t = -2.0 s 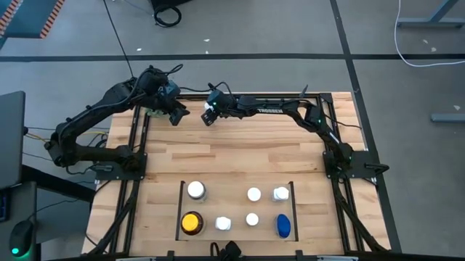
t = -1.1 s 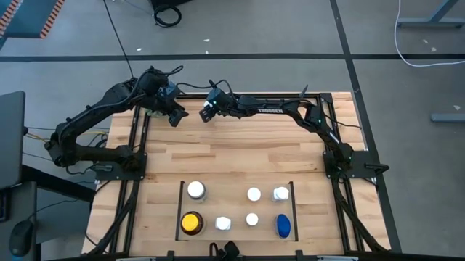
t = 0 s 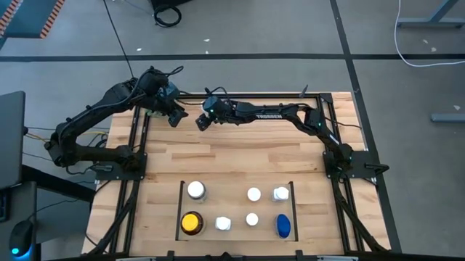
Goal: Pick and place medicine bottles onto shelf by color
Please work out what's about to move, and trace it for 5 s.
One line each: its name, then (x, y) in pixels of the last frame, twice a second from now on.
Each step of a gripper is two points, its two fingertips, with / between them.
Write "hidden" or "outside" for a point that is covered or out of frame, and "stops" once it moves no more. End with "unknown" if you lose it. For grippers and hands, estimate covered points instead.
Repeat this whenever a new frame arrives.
white medicine bottle: (205, 108) (204, 108) (204, 108) (203, 108) (203, 108) (203, 108) (202, 109) (200, 113) (192, 124) (172, 146) (171, 158)
robot's left gripper: (185, 110)/(188, 115) (184, 112)/(187, 117) (185, 118)/(188, 123) (185, 118)/(188, 124) (185, 119)/(188, 123) (185, 119)/(188, 123) (185, 119)/(188, 123) (185, 119)/(188, 123) (185, 119)/(187, 123) (178, 119)/(181, 124) (165, 133)/(169, 140)
robot's right gripper: (201, 116)/(210, 111) (200, 106)/(215, 100) (199, 106)/(213, 99) (199, 106)/(213, 99) (201, 106)/(212, 100) (202, 105)/(210, 102) (202, 107)/(206, 105) (200, 107)/(205, 104) (197, 107)/(208, 100) (190, 122)/(200, 113) (184, 141)/(193, 132)

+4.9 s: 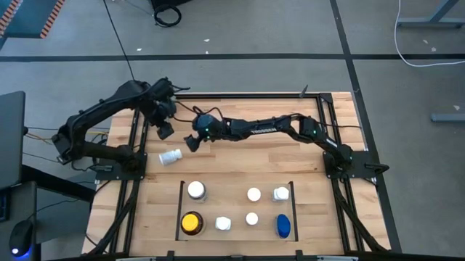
white medicine bottle: (170, 157) (174, 165) (177, 171) (181, 174) (183, 172) (185, 164) (180, 141) (171, 131) (170, 128) (179, 128) (183, 126)
robot's left gripper: (166, 128)/(170, 135) (161, 150)/(165, 157) (171, 161)/(175, 169) (173, 174)/(178, 182) (178, 173)/(182, 179) (180, 169)/(183, 173) (177, 145)/(180, 151) (169, 126)/(172, 132) (163, 133)/(166, 140) (178, 128)/(180, 135) (179, 127)/(182, 134)
robot's right gripper: (184, 137)/(194, 128) (195, 152)/(205, 145) (199, 159)/(207, 151) (202, 160)/(209, 151) (202, 160)/(209, 152) (203, 156)/(209, 150) (189, 150)/(192, 142) (186, 131)/(190, 121) (187, 127)/(186, 114) (185, 130)/(185, 116) (187, 130)/(187, 119)

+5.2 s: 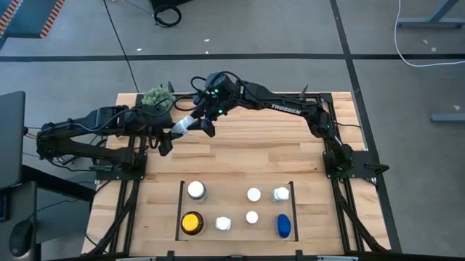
white medicine bottle: (183, 126) (182, 127) (193, 137) (207, 148) (220, 160) (225, 171) (228, 181) (229, 192) stops
robot's left gripper: (179, 127)/(182, 134) (176, 127)/(180, 136) (162, 115)/(167, 125) (162, 115)/(168, 123) (168, 118)/(175, 124) (174, 119)/(179, 127) (176, 123)/(180, 132) (179, 122)/(182, 132) (179, 123)/(182, 132) (183, 123)/(187, 132) (202, 130)/(201, 139)
robot's right gripper: (187, 129)/(188, 120) (188, 129)/(188, 121) (196, 139)/(197, 131) (216, 153)/(218, 143) (224, 161)/(227, 151) (228, 171)/(232, 162) (230, 180)/(234, 170) (227, 195)/(231, 185) (230, 192)/(232, 181) stops

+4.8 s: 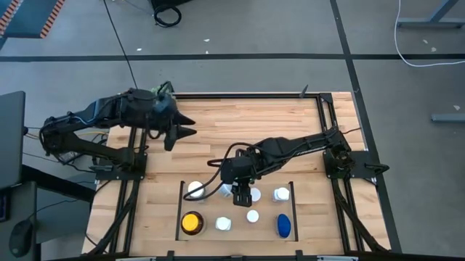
robot's left gripper: (195, 124)/(197, 132) (211, 147)/(210, 158) (213, 150)/(211, 159) (212, 150)/(211, 159) (211, 151)/(210, 160) (210, 151)/(209, 160) (210, 152)/(209, 161) (210, 152)/(209, 161) (209, 152)/(208, 161) (208, 153)/(207, 162) (193, 139)/(193, 148)
robot's right gripper: (233, 191)/(234, 179) (231, 190)/(232, 179) (231, 195)/(233, 182) (227, 195)/(228, 182) (225, 197)/(225, 183) (224, 200)/(223, 187) (225, 198)/(225, 185) (224, 200)/(225, 185) (222, 202)/(224, 184) (217, 192)/(221, 172) (216, 174)/(222, 156)

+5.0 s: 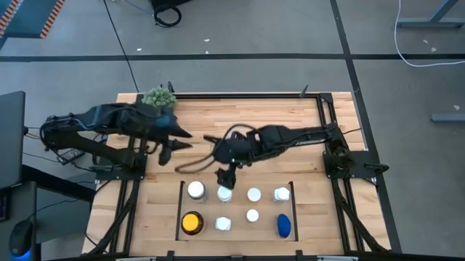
robot's left gripper: (193, 139)/(193, 148) (166, 136)/(166, 136) (169, 140)/(168, 140) (170, 140)/(170, 140) (171, 139)/(171, 139) (171, 138)/(171, 138) (178, 140)/(178, 140) (182, 145)/(182, 145) stops
robot's right gripper: (216, 174)/(222, 156) (218, 153)/(220, 147) (218, 138)/(218, 138) (217, 126)/(217, 126) (262, 138)/(262, 138) (277, 141)/(277, 141) (278, 142)/(278, 142) (280, 161)/(280, 161) (277, 155)/(277, 155) (299, 134)/(299, 134) (319, 127)/(319, 126)

